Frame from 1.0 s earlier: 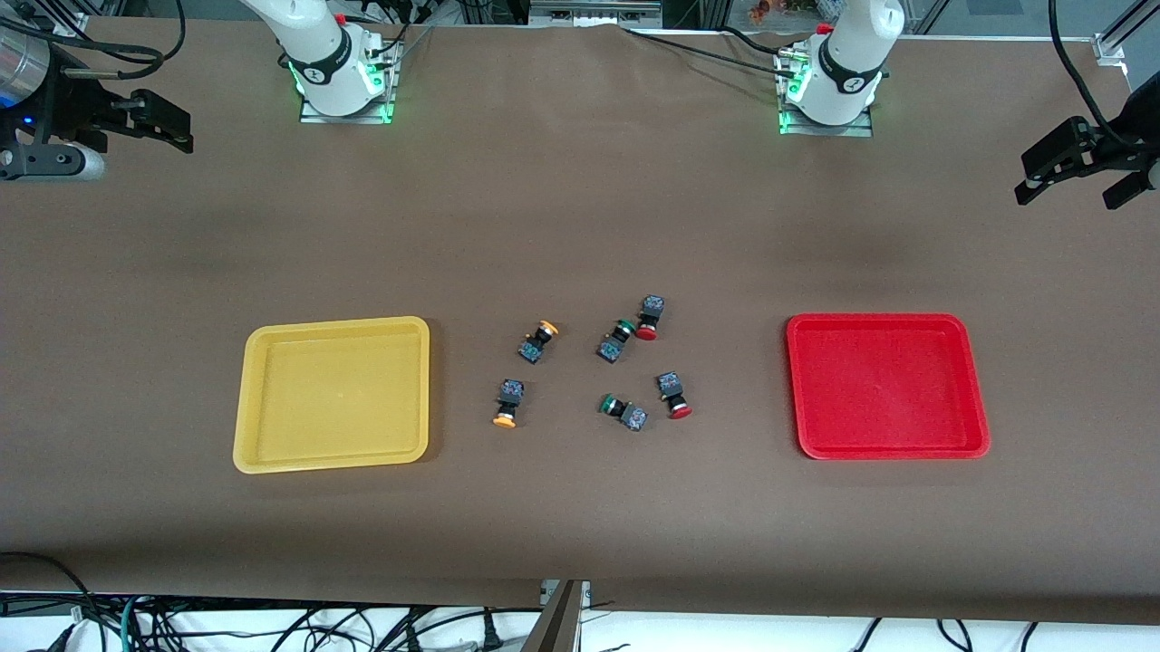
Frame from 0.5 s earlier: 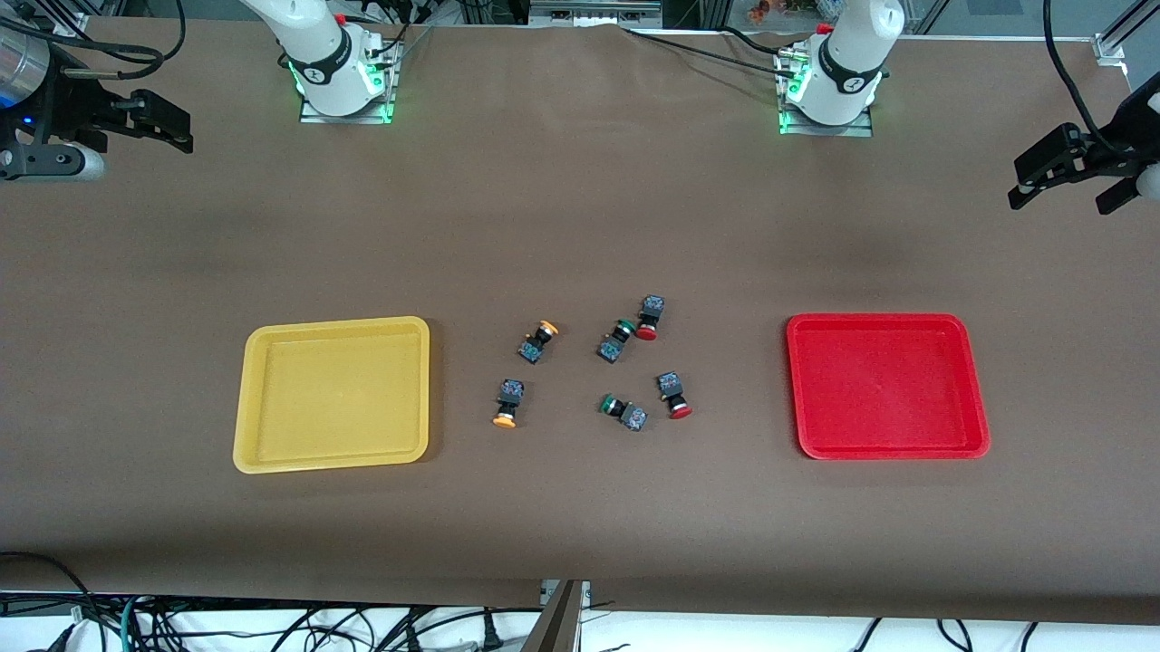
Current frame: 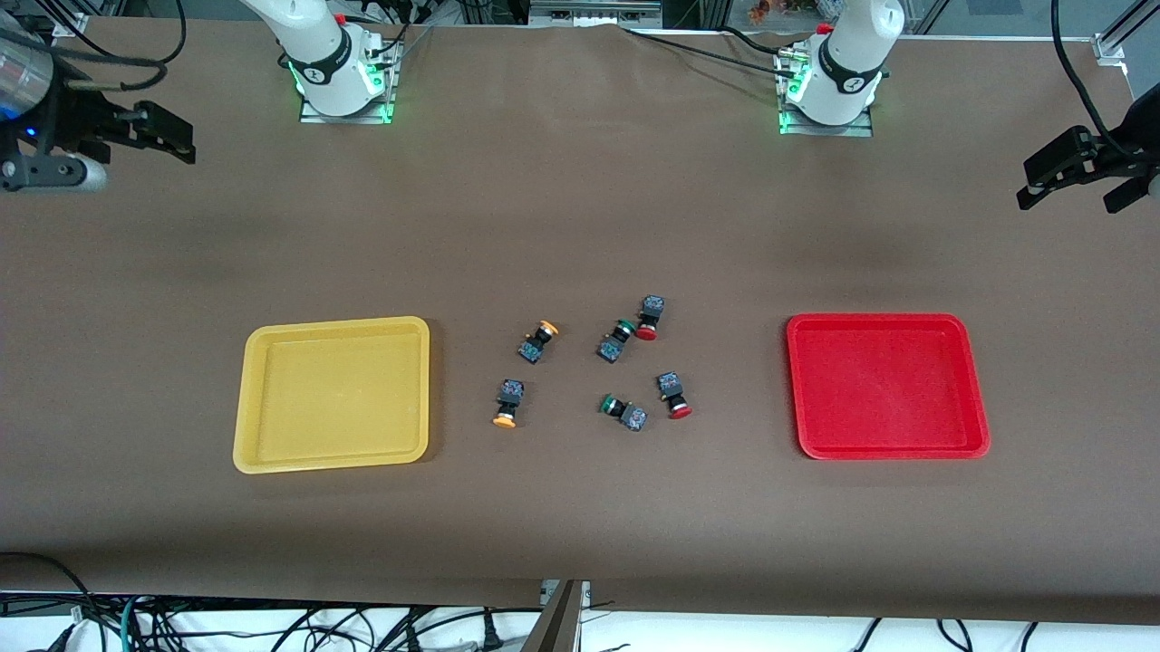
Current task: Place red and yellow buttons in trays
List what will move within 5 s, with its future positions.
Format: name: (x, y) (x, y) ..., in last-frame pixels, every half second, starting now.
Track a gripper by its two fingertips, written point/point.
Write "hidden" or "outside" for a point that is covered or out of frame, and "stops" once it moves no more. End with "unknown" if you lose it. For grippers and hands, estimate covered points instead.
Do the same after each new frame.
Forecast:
yellow push button: (538, 340) (538, 340) (538, 340) (538, 340) (538, 341) (539, 342) (484, 347) (326, 356) (278, 366) stops
robot's left gripper: (1020, 203)/(1102, 205) (1024, 204)/(1105, 206) (933, 253)/(1004, 261) (785, 355)/(843, 357) (686, 390)/(734, 377) (662, 402)/(706, 389) (659, 397)/(686, 389) (705, 392)/(726, 388) (841, 364)/(865, 370) (848, 375)/(871, 384) (822, 344)/(873, 366)
robot's right gripper: (111, 157)/(189, 157) (196, 246)/(263, 242) (320, 321)/(376, 330) (437, 331)/(482, 354) (502, 341)/(540, 367) (526, 343)/(552, 360) (475, 355)/(494, 363) (302, 369)/(324, 371) (269, 378)/(290, 377) (278, 389)/(324, 385) (412, 371)/(462, 379)

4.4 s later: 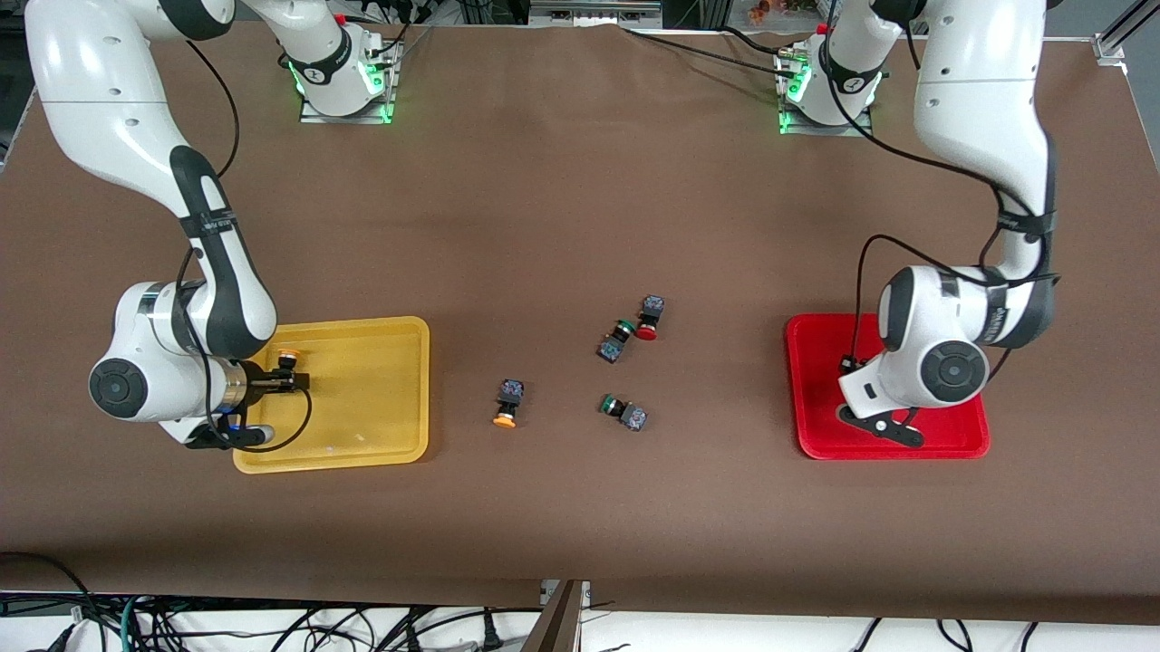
yellow push button: (507, 402) (507, 402) (507, 402) (498, 402) (429, 402) (376, 395) (362, 383) stops
red push button: (649, 317) (649, 317) (649, 317) (649, 317) (649, 317) hidden hidden hidden hidden hidden (919, 375)
robot's left gripper: (855, 375)/(877, 383) (837, 359)/(883, 378) (730, 318)/(778, 340) (670, 319)/(711, 341) (637, 300)/(680, 319) (640, 300)/(666, 312) (662, 302)/(681, 309) (798, 311)/(819, 321) (910, 341)/(930, 353) (916, 355)/(946, 377) (924, 332)/(973, 365)
robot's right gripper: (268, 385)/(305, 383) (374, 376)/(424, 381) (474, 372)/(521, 384) (491, 388)/(525, 397) (444, 394)/(465, 398) (362, 393)/(384, 393) (344, 372)/(375, 373) (245, 338)/(303, 335) (163, 248)/(233, 245) (113, 185)/(194, 182) (94, 136)/(178, 136)

